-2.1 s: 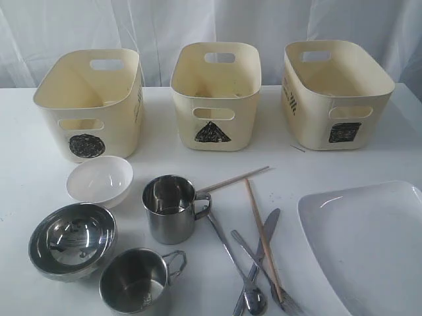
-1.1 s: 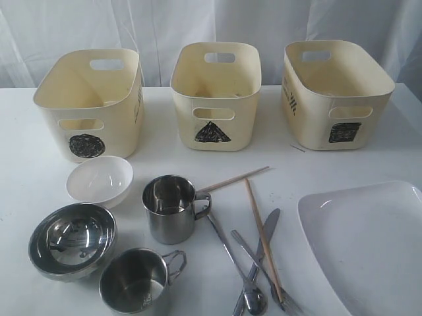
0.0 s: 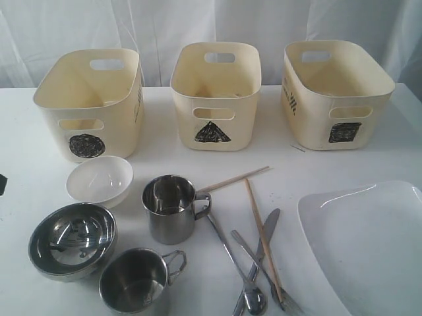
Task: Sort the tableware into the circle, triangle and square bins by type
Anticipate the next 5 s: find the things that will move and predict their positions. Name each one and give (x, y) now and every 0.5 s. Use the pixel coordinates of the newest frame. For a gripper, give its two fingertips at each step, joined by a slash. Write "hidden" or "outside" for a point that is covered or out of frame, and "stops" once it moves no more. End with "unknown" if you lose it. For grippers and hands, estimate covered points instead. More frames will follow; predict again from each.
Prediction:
steel bowl: (73, 242) (73, 242) (73, 242) (73, 242) (73, 242) (73, 242) (73, 242) (67, 239) (61, 72) (80, 63) (97, 90)
robot's left gripper: outside (36, 227)/(38, 226) (43, 235)/(56, 236) (6, 230)/(36, 232) (10, 219)/(43, 220) (21, 226)/(60, 224) (40, 246)/(63, 243) (43, 241)/(51, 241) (34, 72)/(42, 72) (65, 55)/(72, 56) (80, 87)/(86, 88)

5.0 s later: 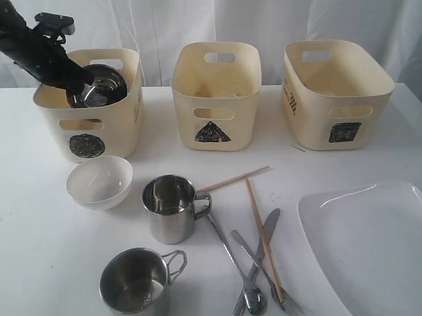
steel bowl: (97, 90) (98, 111) stops
white bowl: (100, 182) (100, 182) (100, 182) (100, 182) (100, 182) (100, 182) (100, 182) (99, 183) (97, 184) (91, 143) (83, 91)
robot's left gripper: (80, 87)/(86, 88) (75, 90)/(96, 91) (52, 24)/(73, 23) (12, 76)/(35, 74) (14, 167)/(47, 162) (26, 173)/(63, 167) (42, 177)/(80, 172) (57, 186)/(95, 180) (76, 188)/(89, 185) (87, 198)/(93, 197) (61, 108)/(68, 108)

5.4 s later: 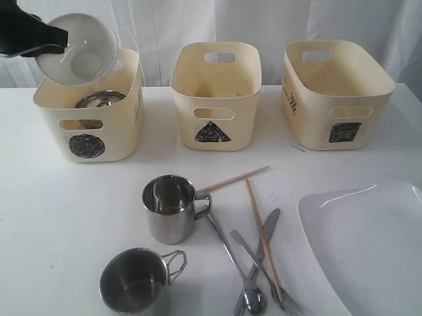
white bowl: (76, 50) (83, 65) (89, 80) (95, 94) (99, 102) (96, 105) stops
robot's left gripper: (57, 43)/(64, 43) (82, 45)/(88, 46) (84, 79)/(90, 80) (80, 87)/(86, 88) (81, 93)/(94, 94) (42, 8)/(60, 7) (5, 76)/(20, 76) (59, 173)/(70, 173) (83, 219)/(94, 224) (83, 225)/(85, 226) (95, 239)/(97, 240)

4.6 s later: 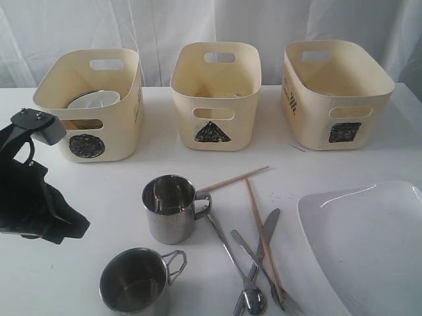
steel mug with wire handle: (137, 284) (137, 284) (137, 284) (137, 284) (137, 284) (133, 278) (115, 248) (90, 185) (66, 64) (81, 73) (87, 91)
robot's left gripper: (84, 225)/(86, 226) (98, 235)/(99, 236) (109, 239)/(129, 259) (113, 241)/(135, 262) (112, 235)/(138, 260) (113, 242)/(139, 267) (120, 261)/(133, 273) (62, 124)/(67, 129) (31, 31)/(38, 33) (69, 62)/(74, 63) (74, 87)/(83, 88)

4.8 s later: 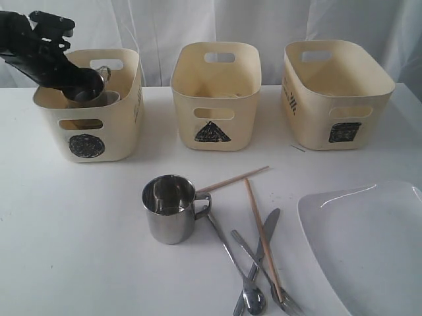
steel mug with flat handle: (172, 209) (172, 209) (172, 209) (172, 209) (172, 209) (172, 209) (172, 209) (172, 209) (172, 209) (136, 149) (99, 90)
robot's left gripper: (73, 83)/(78, 84) (69, 80)/(90, 82) (75, 54)/(96, 54) (79, 67)/(97, 64) (78, 100)/(95, 99) (146, 136)/(162, 143) (158, 161)/(181, 176) (155, 157)/(181, 174) (155, 172)/(181, 189) (157, 190)/(178, 204) (165, 165)/(172, 169)

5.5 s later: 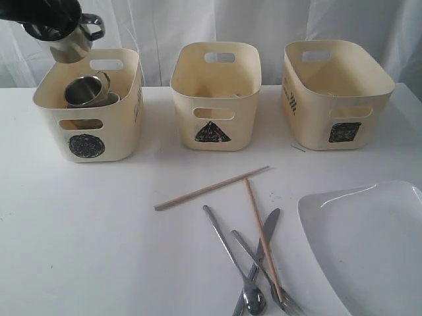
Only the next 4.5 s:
steel mug with flat handle: (63, 30) (77, 63) (82, 88) (86, 90) stops
robot's left gripper: (44, 6)/(53, 9) (64, 49)/(72, 52) (71, 81)/(78, 82) (70, 83)/(90, 86) (57, 53)/(79, 56) (25, 48)/(51, 51) outside outside outside outside

